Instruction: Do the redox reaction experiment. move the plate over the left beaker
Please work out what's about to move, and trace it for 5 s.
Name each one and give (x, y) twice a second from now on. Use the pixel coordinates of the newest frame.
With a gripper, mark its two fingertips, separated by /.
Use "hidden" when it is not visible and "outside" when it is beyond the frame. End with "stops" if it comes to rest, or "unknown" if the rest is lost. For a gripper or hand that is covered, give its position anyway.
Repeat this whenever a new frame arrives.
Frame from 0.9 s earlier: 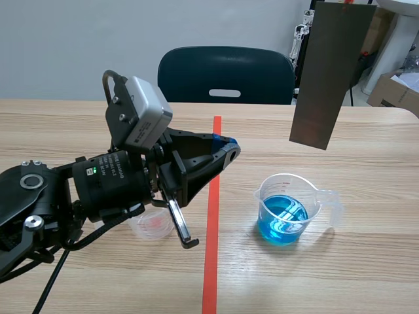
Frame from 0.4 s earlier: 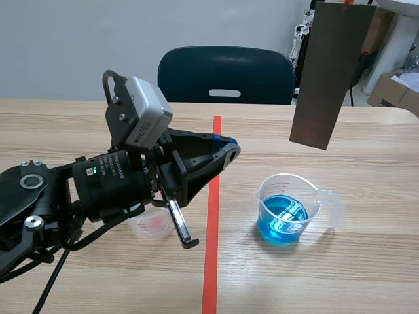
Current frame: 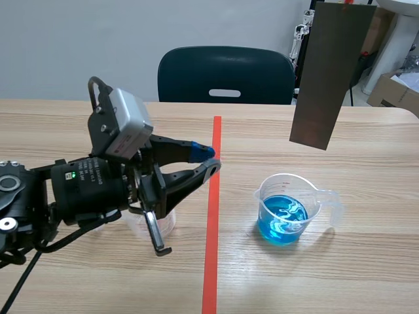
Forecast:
gray metal plate: (329, 71) (324, 69) (270, 81) (228, 70) (186, 63) (149, 72) (111, 81) (105, 84) stops
robot's left gripper: (212, 160)/(215, 166) (130, 188)/(135, 200) (31, 198)/(41, 231) outside outside outside outside outside outside outside outside

